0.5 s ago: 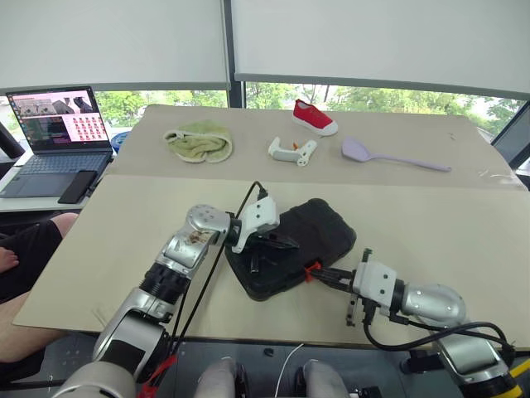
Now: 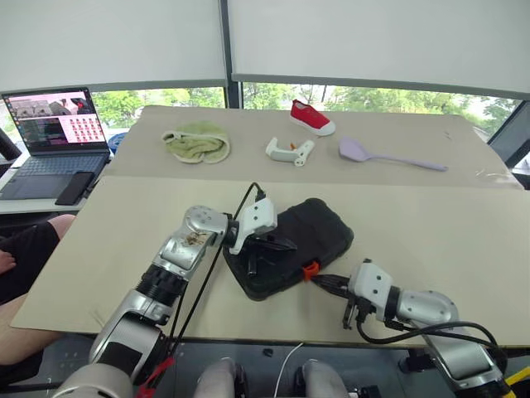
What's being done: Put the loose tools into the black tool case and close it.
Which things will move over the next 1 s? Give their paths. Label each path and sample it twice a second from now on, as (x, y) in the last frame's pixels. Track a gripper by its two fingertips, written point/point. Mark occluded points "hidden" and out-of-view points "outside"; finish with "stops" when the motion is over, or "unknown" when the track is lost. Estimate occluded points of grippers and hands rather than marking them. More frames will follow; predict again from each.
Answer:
left gripper: (297, 246)/(296, 249) (294, 247)/(293, 249) (249, 233)/(255, 256)
right gripper: (311, 279)/(312, 277) (304, 277)/(306, 276) (331, 283)/(340, 264)

